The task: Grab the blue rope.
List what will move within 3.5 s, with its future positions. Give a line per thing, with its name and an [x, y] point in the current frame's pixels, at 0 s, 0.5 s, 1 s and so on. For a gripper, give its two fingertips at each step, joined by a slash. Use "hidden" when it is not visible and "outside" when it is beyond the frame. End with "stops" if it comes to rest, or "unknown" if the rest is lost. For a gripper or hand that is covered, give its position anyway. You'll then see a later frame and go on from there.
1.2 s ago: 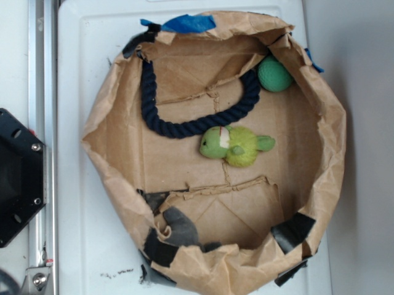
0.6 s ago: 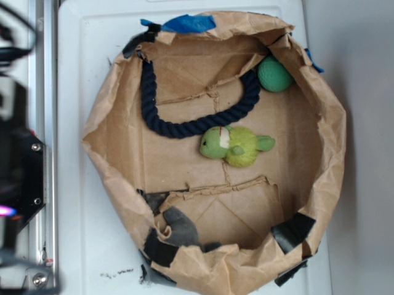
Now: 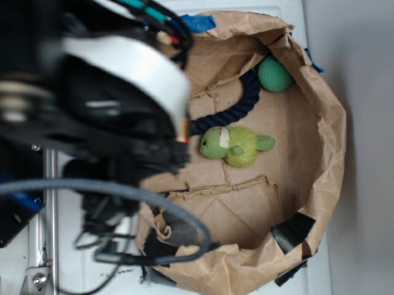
dark blue rope: [192, 118] [192, 118] [192, 118] [192, 118] [193, 119] [192, 119] [188, 113] [183, 107]
robot's right gripper: [144, 123]/[132, 203] [198, 117]/[180, 179] [201, 110]/[188, 162] [202, 107]/[190, 159] [201, 108]/[195, 157] [202, 119]/[199, 147] [202, 122]/[200, 144] [197, 112]/[197, 137]

